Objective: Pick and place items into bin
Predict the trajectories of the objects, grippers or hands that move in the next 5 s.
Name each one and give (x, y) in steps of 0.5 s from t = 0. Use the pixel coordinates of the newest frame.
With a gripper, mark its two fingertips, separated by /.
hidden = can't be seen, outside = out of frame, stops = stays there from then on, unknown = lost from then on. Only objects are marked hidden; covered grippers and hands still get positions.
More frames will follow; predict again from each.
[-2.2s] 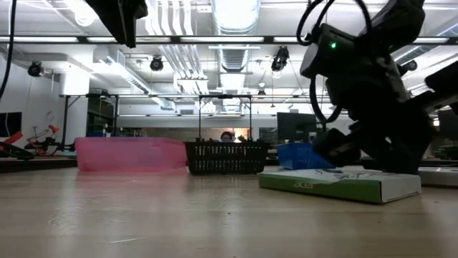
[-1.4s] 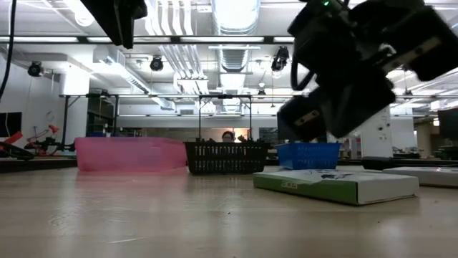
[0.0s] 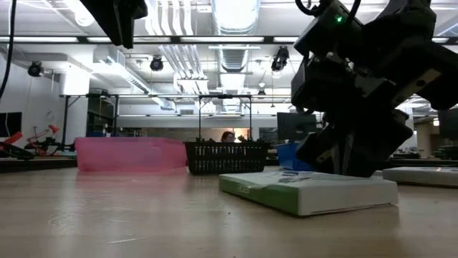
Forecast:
green and white Acer box: (304, 189) (268, 192) (238, 196) (225, 197) stops
flat white box: (431, 176) (431, 176) (431, 176) (431, 176) (431, 176) (431, 176) (431, 176) (431, 176) (425, 175) (414, 173) (404, 171)
robot's left gripper: (131, 47)/(122, 43) (131, 47)/(122, 42) (129, 47)/(119, 42) (150, 40)/(144, 34) (174, 26)/(177, 14) (180, 25)/(184, 13) stops
robot's right gripper: (345, 191)/(345, 191) (288, 171)/(288, 171) (260, 150)/(260, 150) (292, 98)/(292, 98) (313, 60)/(313, 60) (394, 100)/(372, 105) outside/(441, 127) outside outside outside (440, 169)/(439, 170)

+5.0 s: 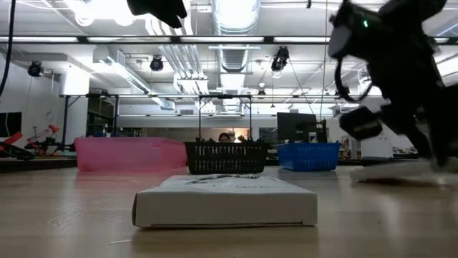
flat white box: (404, 171) (337, 82) hidden hidden hidden hidden hidden hidden hidden hidden (251, 18)
robot's left gripper: (181, 27)/(185, 17) (182, 26)/(184, 17) outside outside outside outside outside outside outside outside (239, 6)/(240, 4)
robot's right gripper: (440, 169)/(439, 170) (331, 71)/(330, 71) outside outside outside outside outside outside outside outside outside

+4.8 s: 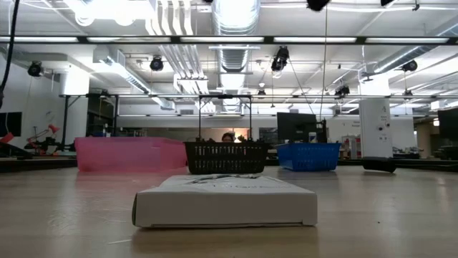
flat white box: hidden (238, 68) (226, 109) (221, 130) (221, 145) stops
robot's left gripper: outside (225, 57)/(226, 56) (214, 100)/(215, 100) (215, 112)/(216, 113) (214, 114)/(216, 115) (221, 104)/(225, 103) (253, 57)/(258, 40) (236, 32)/outside (189, 56)/(245, 30) (142, 118)/(213, 101) (134, 157)/(207, 142)

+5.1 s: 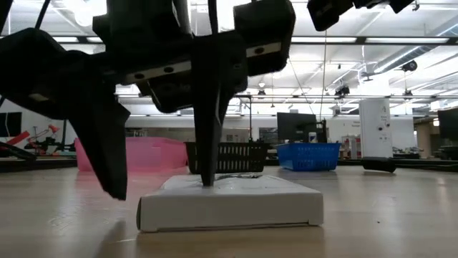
green and white Acer box: (228, 199) (240, 201) (264, 206) (270, 216) (280, 223) (287, 220) (298, 209) (310, 201) (318, 199) (358, 167) (355, 161)
robot's left gripper: (134, 165)/(208, 150) (142, 183)/(209, 168) (167, 204)/(201, 195) (146, 234)/(184, 223) (153, 236)/(155, 235) (185, 188)/(185, 188) (214, 152)/(215, 152) (238, 125)/(238, 125) (243, 138)/(243, 138) (276, 126)/(276, 126) (303, 109)/(303, 109)

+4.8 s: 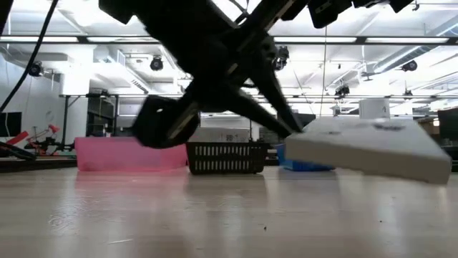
green and white Acer box: (366, 148) (339, 181) (339, 181) (339, 181) (339, 181) (339, 181) (339, 181) (339, 181) (340, 181) (348, 182) (355, 184)
robot's left gripper: (297, 116)/(297, 116) (298, 94)/(298, 94) (297, 71)/(298, 70) (261, 114)/(281, 91) (263, 144)/(286, 123) (286, 133)/(308, 109) (306, 123)/(327, 105) (286, 149)/(307, 135) (281, 169)/(302, 158) (284, 188)/(302, 179) (289, 188)/(289, 187)

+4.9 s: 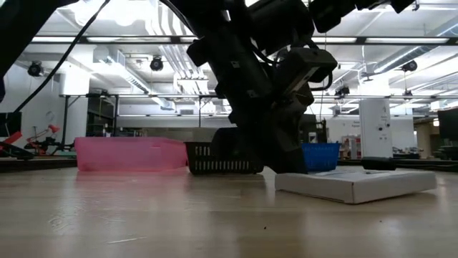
green and white Acer box: (355, 184) (357, 182) (349, 169) (324, 159) (298, 149) (280, 154) (268, 169) (263, 175) stops
robot's left gripper: (289, 187)/(290, 187) (293, 172)/(293, 172) (295, 130)/(295, 130) (282, 127)/(282, 127) (271, 112)/(271, 112) (258, 88)/(258, 88) (257, 64)/(257, 64) (282, 82)/(290, 60) (272, 141)/(278, 133) (265, 154)/(270, 150) (261, 162)/(267, 160)

